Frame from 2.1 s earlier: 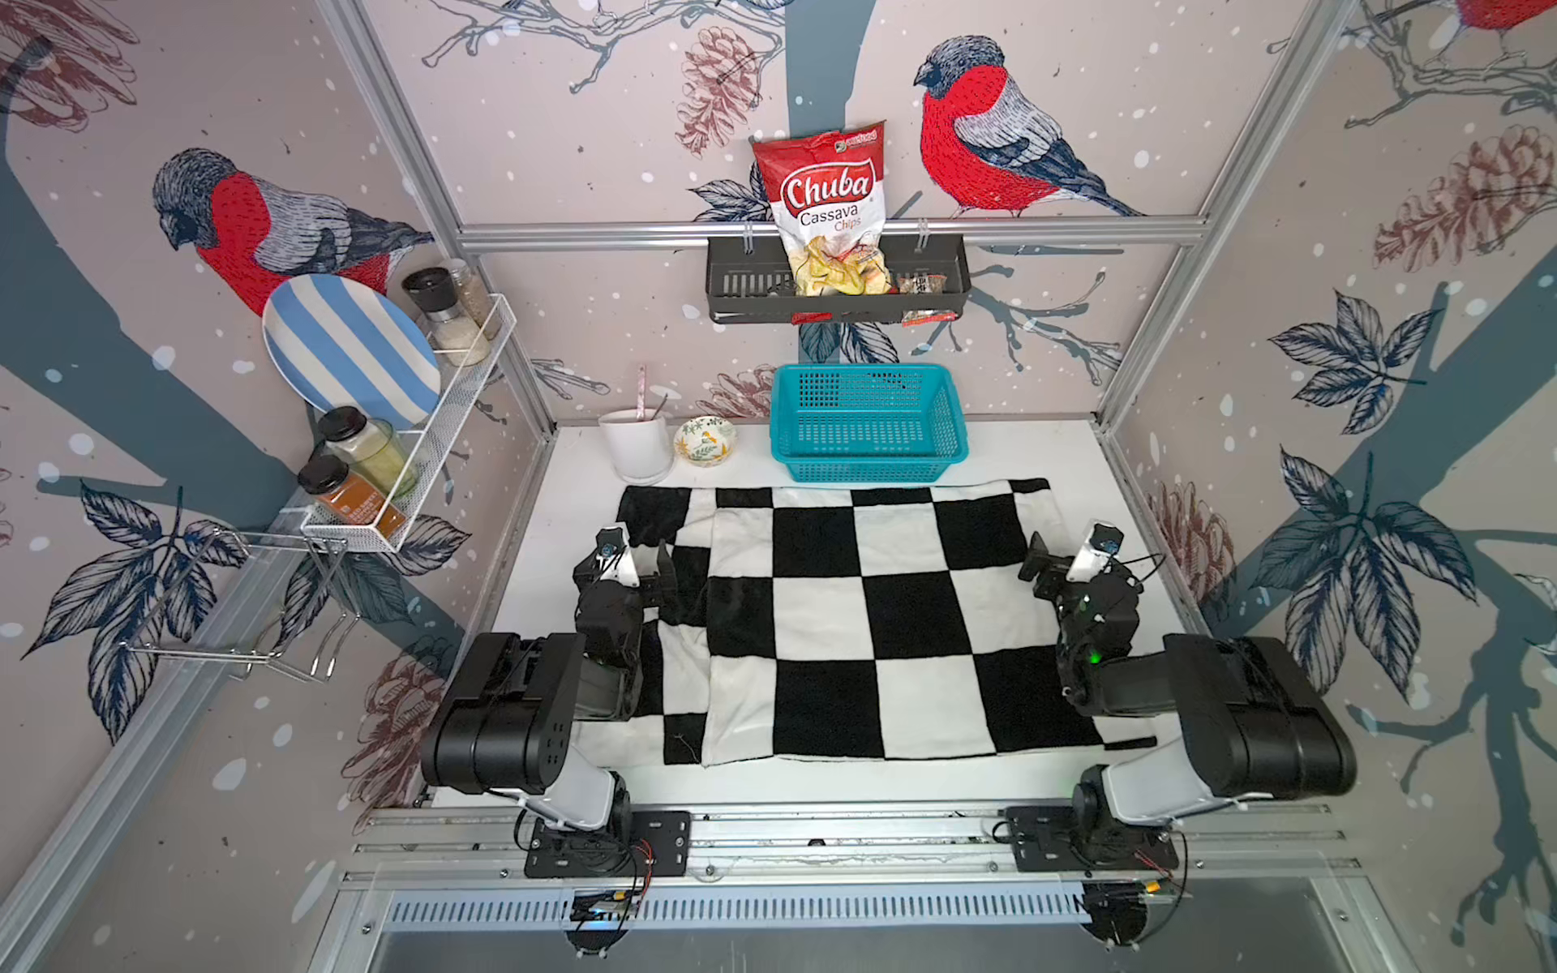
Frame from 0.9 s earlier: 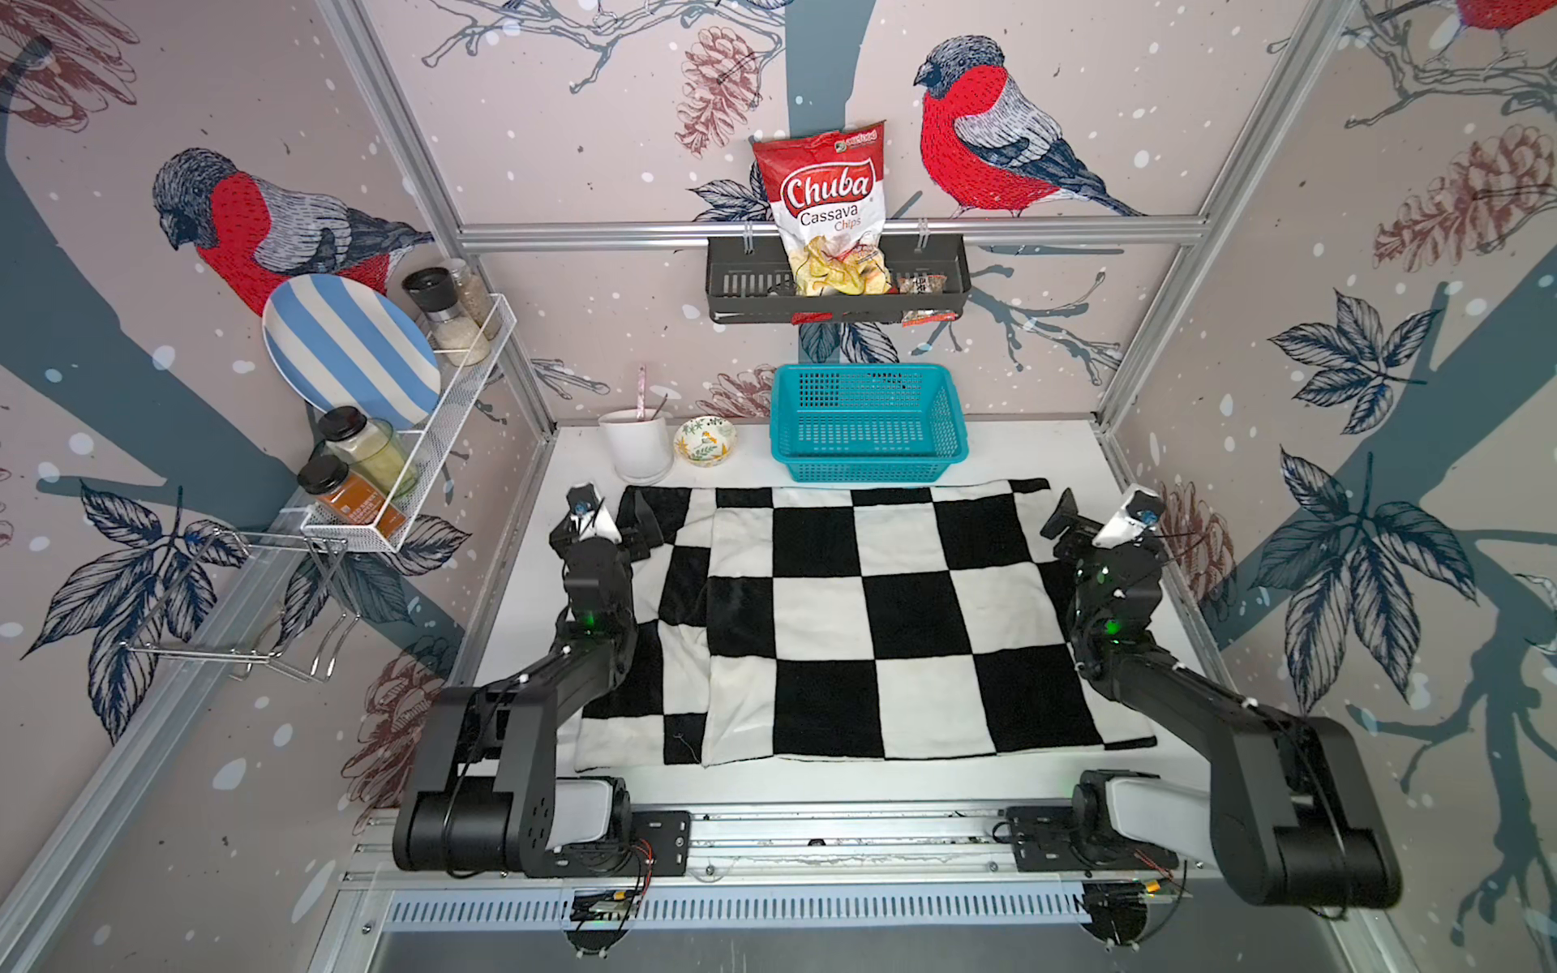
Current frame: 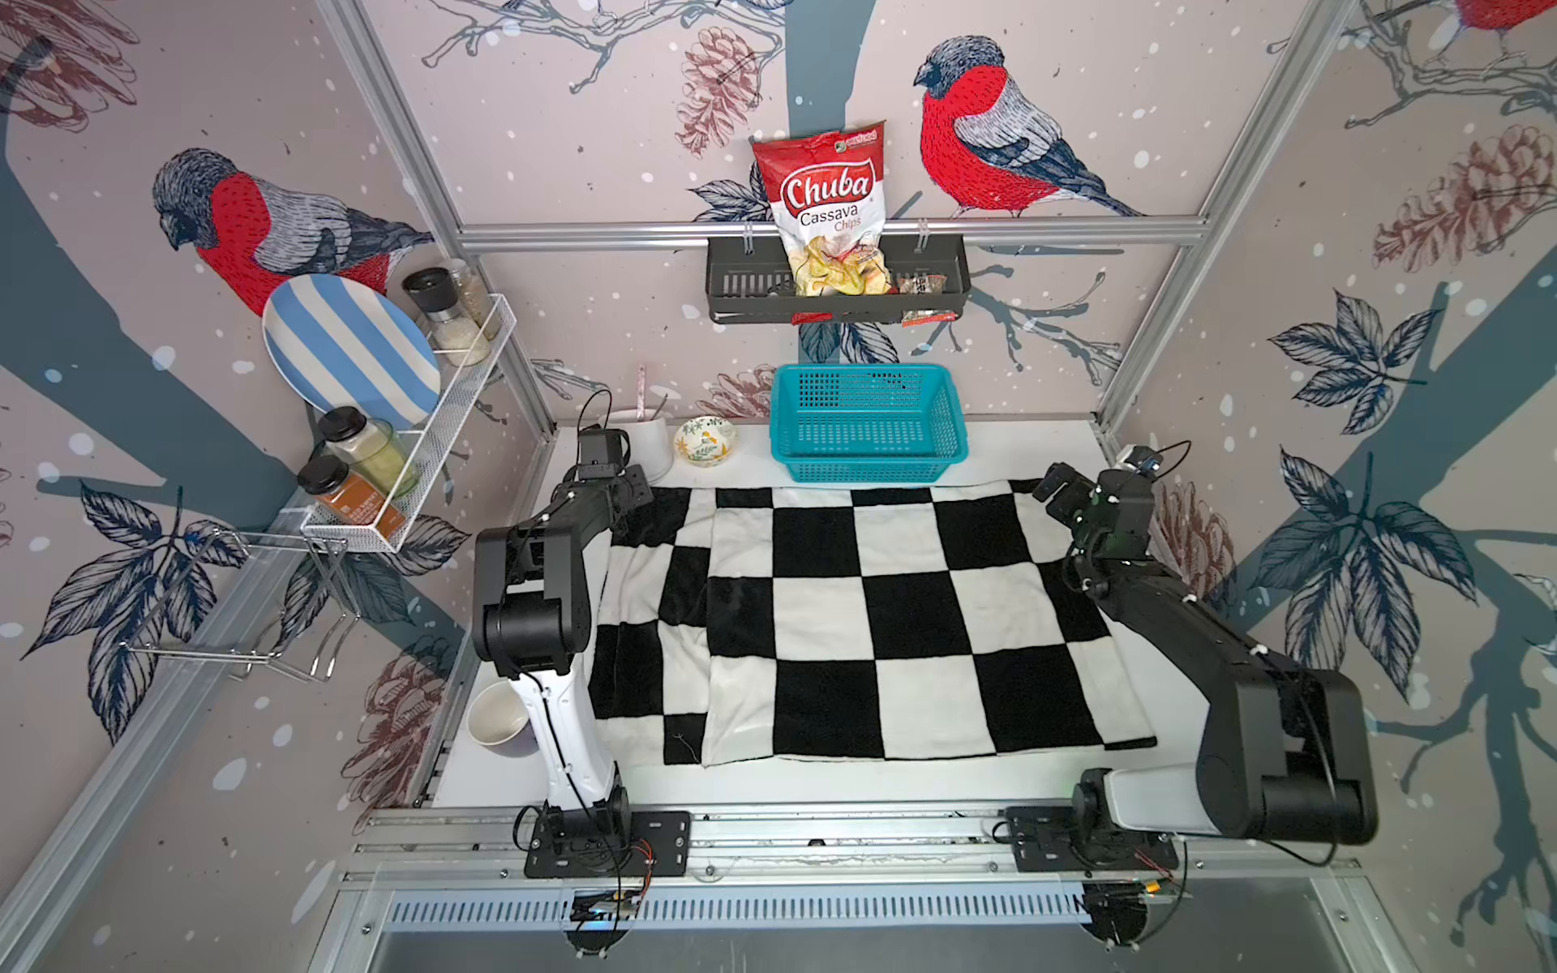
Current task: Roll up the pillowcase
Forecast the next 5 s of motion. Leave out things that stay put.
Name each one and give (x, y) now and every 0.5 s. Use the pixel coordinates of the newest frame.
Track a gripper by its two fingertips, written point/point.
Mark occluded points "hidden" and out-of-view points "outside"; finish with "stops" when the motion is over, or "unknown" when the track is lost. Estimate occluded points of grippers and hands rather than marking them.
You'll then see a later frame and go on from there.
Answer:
robot's left gripper: (611, 494)/(639, 484) (618, 496)/(643, 488) (620, 493)/(642, 485) (631, 498)/(632, 498) (632, 497)/(633, 497) (634, 497)/(635, 496) (632, 493)/(633, 492) (614, 470)/(615, 469) (606, 438)/(608, 437) (600, 467)/(601, 467) (572, 512)/(573, 511)
robot's right gripper: (1053, 467)/(1103, 499) (1047, 467)/(1098, 498) (1041, 467)/(1093, 496) (1034, 466)/(1081, 491) (1042, 469)/(1070, 485) (1038, 473)/(1057, 484) (1047, 480)/(1049, 481) (1077, 455)/(1079, 456) (1087, 437)/(1089, 438) (1107, 466)/(1109, 468) (1144, 523)/(1146, 525)

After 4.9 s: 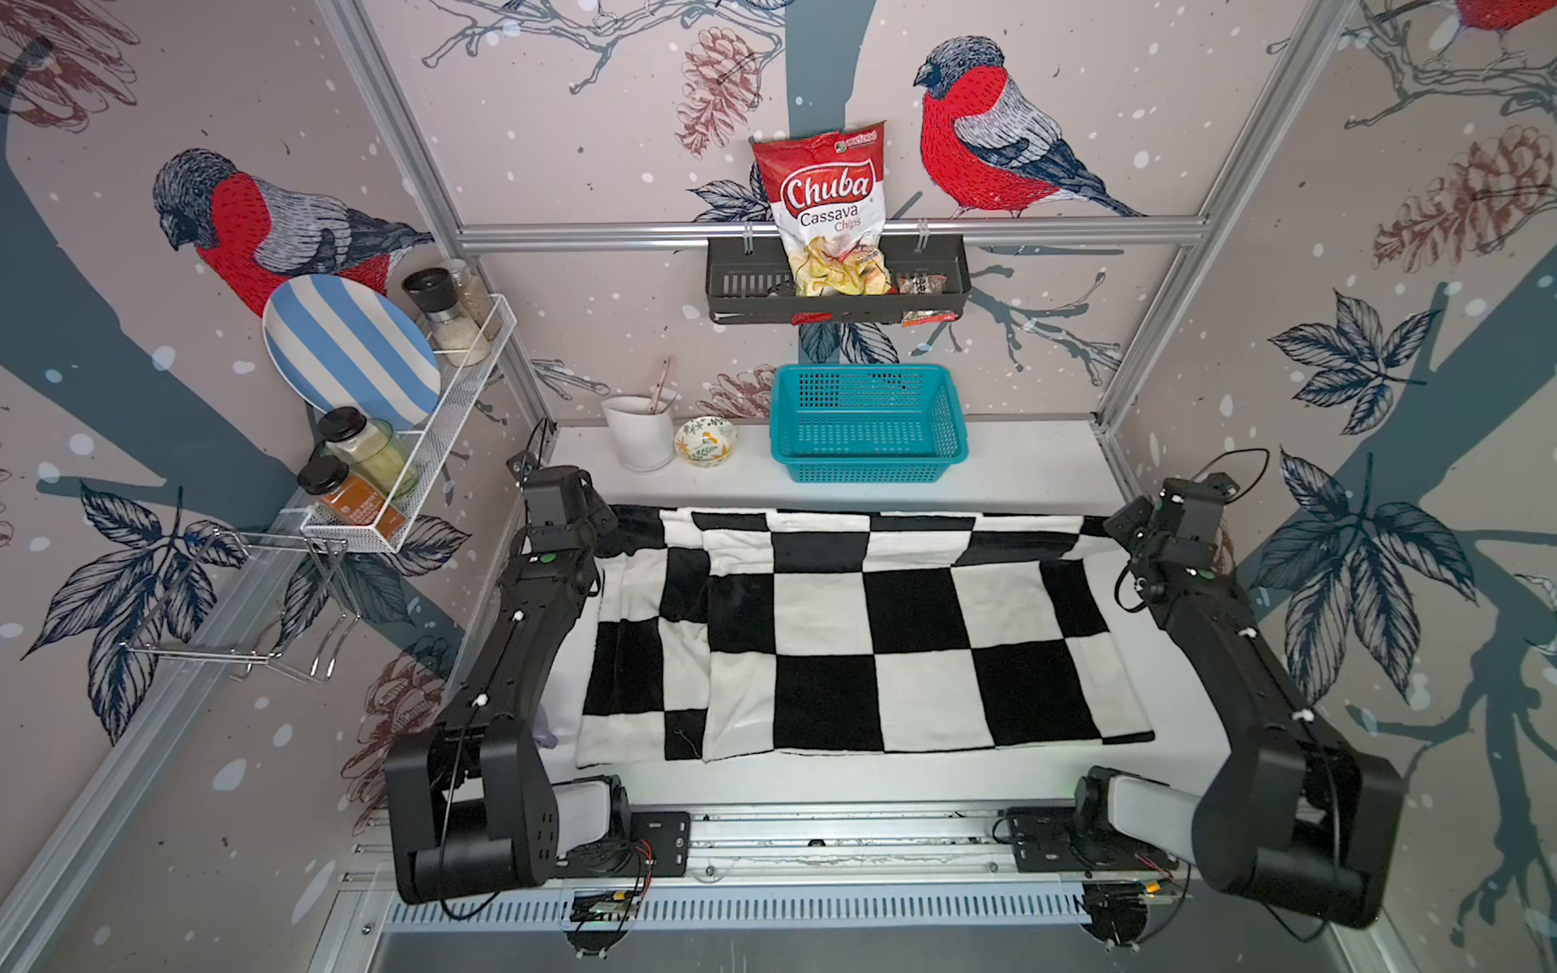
black-and-white checkered pillowcase: (854, 635) (859, 659) (859, 674) (859, 674) (859, 674) (859, 674) (859, 674) (859, 640) (854, 594) stops
robot's left gripper: (575, 505)/(576, 504) (558, 558)/(559, 557) (542, 595)/(543, 594) (555, 631)/(556, 630) (562, 657)/(563, 655) (547, 667)/(574, 621) (639, 623)/(654, 608) (666, 596)/(673, 589) (654, 517)/(667, 507) (626, 584)/(644, 573) (631, 600)/(649, 589)
robot's right gripper: (1139, 515)/(1141, 517) (1173, 572)/(1175, 574) (1197, 610)/(1199, 613) (1196, 651)/(1197, 653) (1190, 673)/(1191, 676) (1167, 628)/(1188, 679) (1026, 606)/(1054, 629) (1002, 576)/(1028, 596) (984, 513)/(1018, 536) (1026, 520)/(1065, 547) (1067, 563)/(1100, 591)

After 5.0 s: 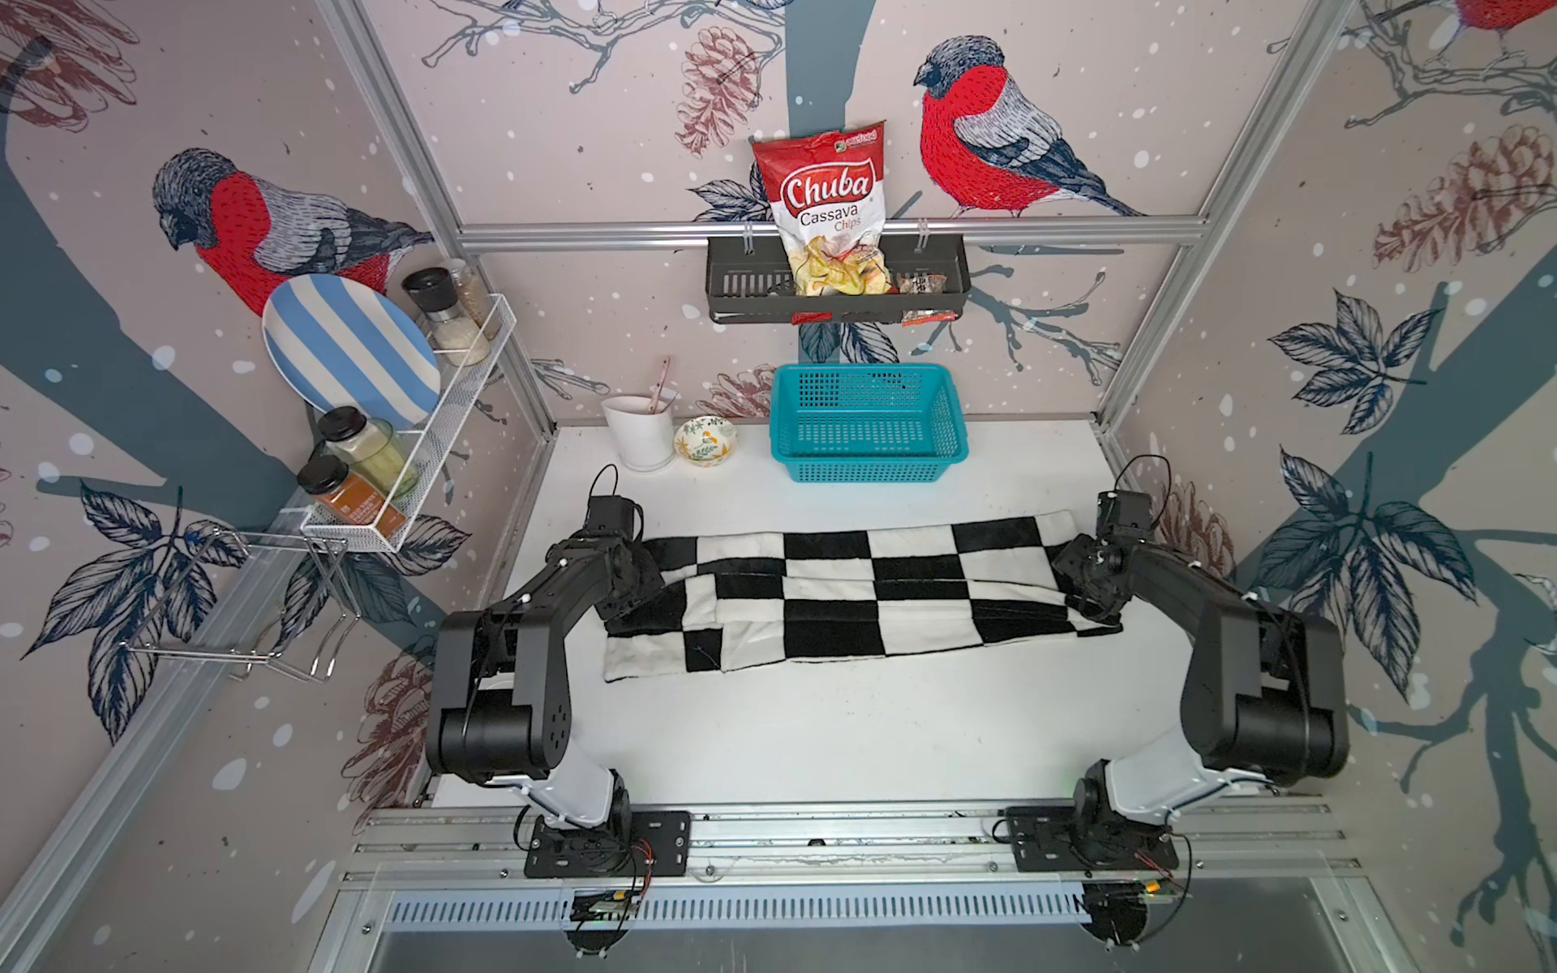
robot's left gripper: (631, 600)/(649, 589) (631, 583)/(649, 572) (626, 598)/(649, 586) (610, 594)/(639, 582) (621, 637)/(639, 627) (662, 559)/(678, 550) (682, 626)/(696, 619) (673, 633)/(688, 623) (671, 621)/(685, 612) (643, 634)/(656, 623) (660, 604)/(671, 597)
robot's right gripper: (1067, 563)/(1100, 591) (1060, 592)/(1094, 616) (913, 545)/(950, 548) (857, 559)/(893, 555) (855, 568)/(891, 564) (817, 552)/(846, 547) (798, 552)/(826, 547) (794, 562)/(824, 555) (805, 632)/(835, 621) (854, 620)/(889, 616) (955, 608)/(988, 620)

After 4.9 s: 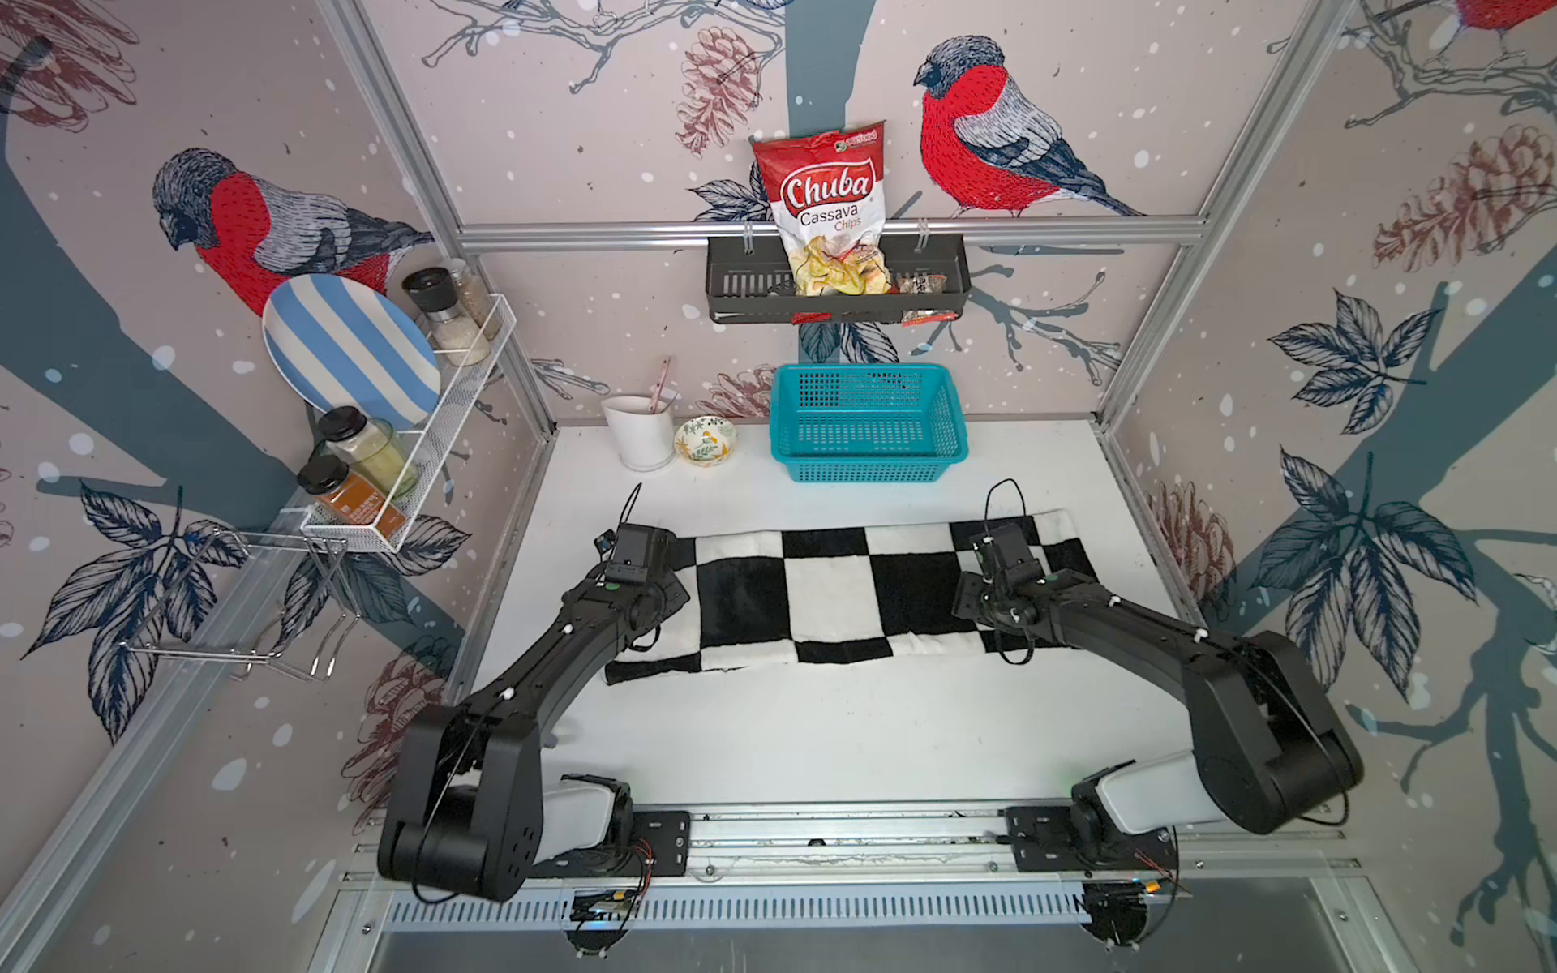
black-and-white checkered pillowcase: (854, 594) (868, 569) (884, 570) (899, 571) (905, 572) (905, 572) (905, 572) (912, 567) (922, 559) stops
robot's left gripper: (654, 604)/(666, 595) (698, 630)/(707, 623) (751, 643)/(784, 625) (680, 641)/(710, 624) (685, 636)/(705, 624) (687, 626)/(706, 615) (687, 624)/(704, 614) (697, 597)/(699, 596) (734, 574)/(735, 573) (734, 577)/(757, 564) (720, 607)/(756, 586)
robot's right gripper: (956, 598)/(990, 608) (989, 544)/(1015, 563) (1005, 498)/(1037, 520) (891, 543)/(940, 546) (739, 704)/(772, 670) (730, 742)/(756, 702) (739, 708)/(744, 702) (751, 679)/(753, 676) (777, 660)/(780, 658) stops

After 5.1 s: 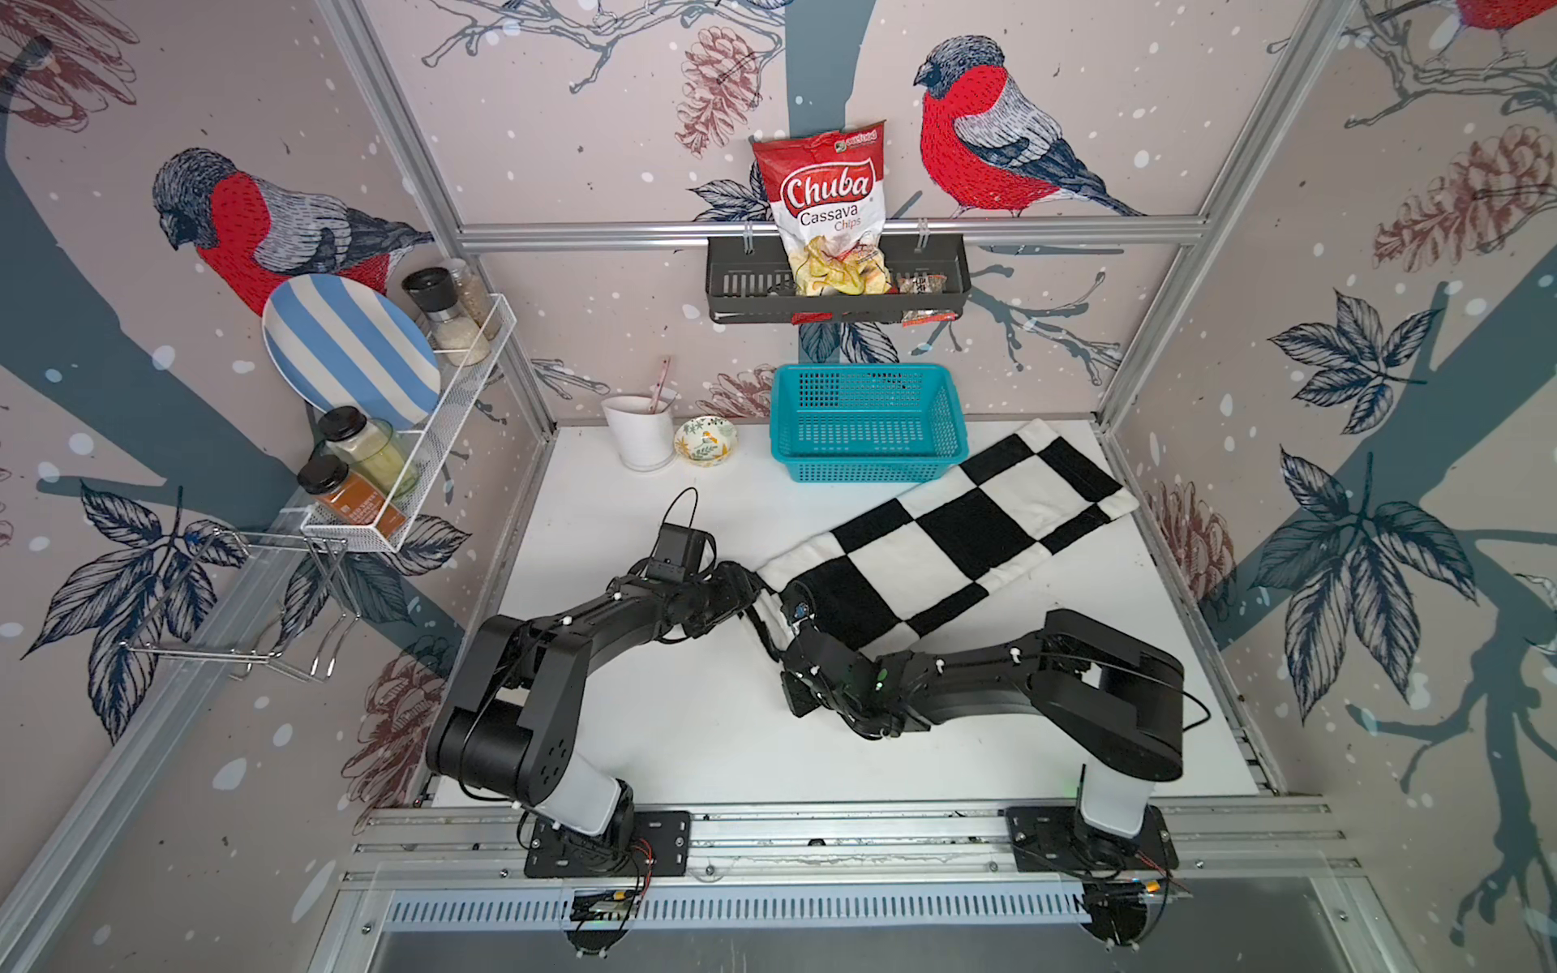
robot's left gripper: (724, 613)/(758, 591) (745, 601)/(756, 593) (746, 599)/(757, 591) (745, 596)/(759, 587) (725, 565)/(761, 543) (742, 612)/(775, 588) (756, 578)/(778, 562) (782, 567)/(786, 564) stops
robot's right gripper: (787, 666)/(790, 665) (769, 673)/(802, 651) (769, 688)/(798, 658) (787, 661)/(789, 660) (805, 642)/(809, 640) (817, 637)/(819, 637) (817, 641)/(821, 641) (821, 641)/(823, 640) (812, 616)/(847, 606) (802, 643)/(832, 624) (822, 645)/(826, 641)

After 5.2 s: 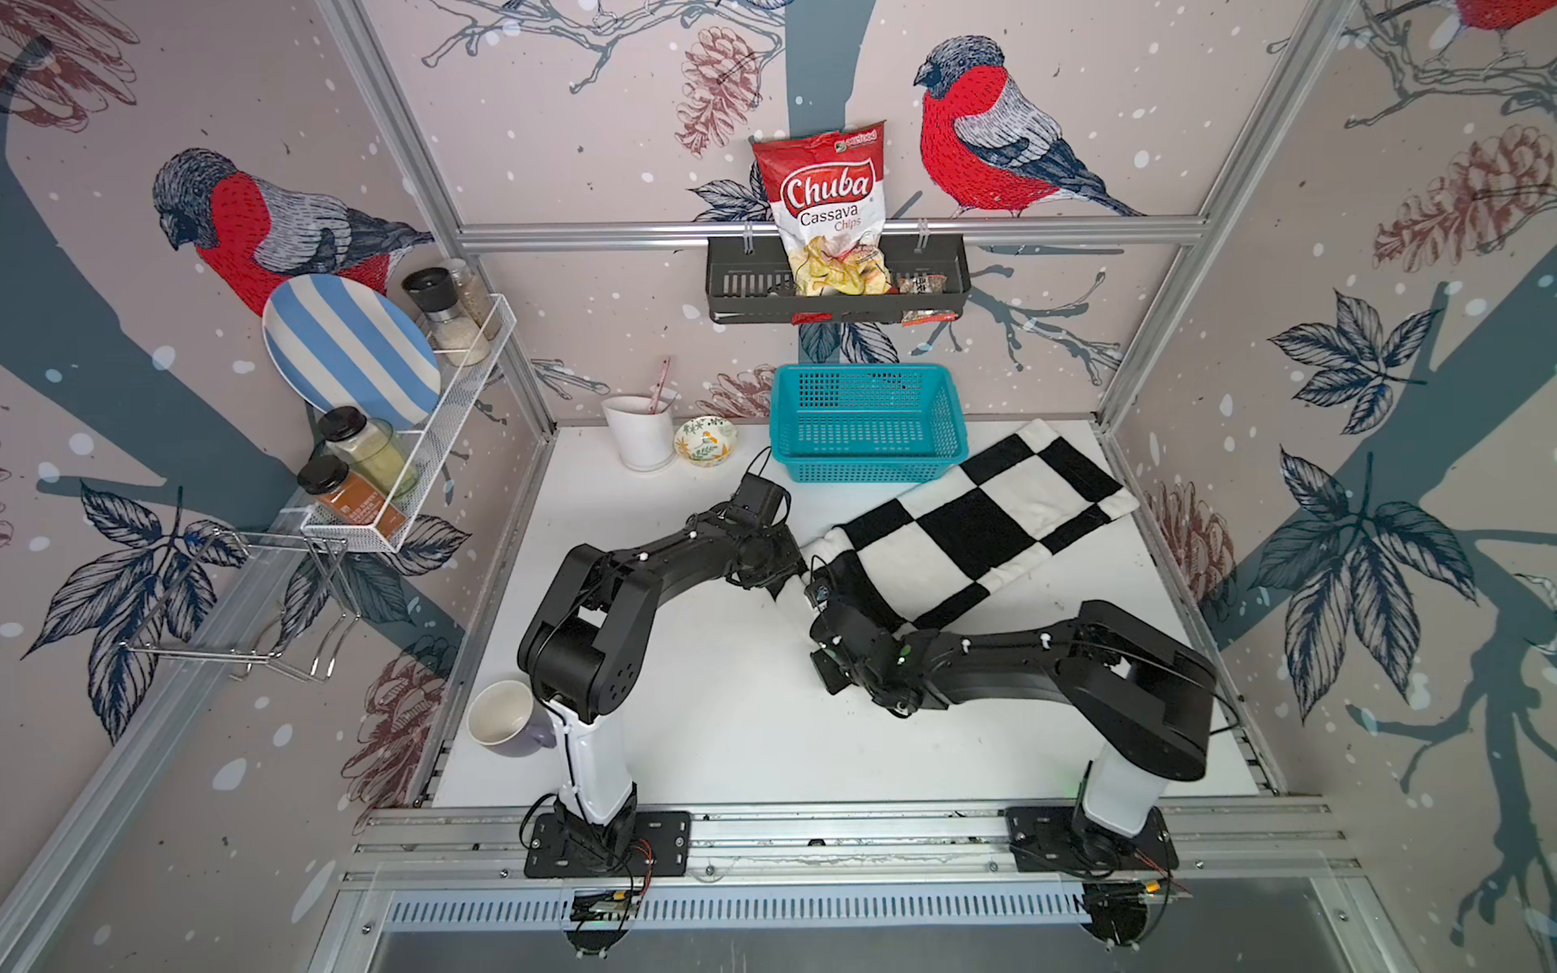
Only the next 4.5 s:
robot's left gripper: (783, 568)/(794, 562) (760, 570)/(792, 553) (779, 588)/(811, 567) (801, 584)/(816, 576) (801, 583)/(817, 575) (801, 584)/(819, 575) (793, 581)/(822, 568) (781, 552)/(815, 539) (831, 570)/(853, 563) (841, 571)/(863, 565)
robot's right gripper: (821, 645)/(825, 642) (837, 634)/(840, 635) (837, 636)/(840, 637) (836, 622)/(858, 627) (822, 625)/(857, 609) (825, 659)/(859, 636) (835, 652)/(840, 648) (853, 651)/(858, 652) (866, 650)/(869, 652) (870, 632)/(888, 641)

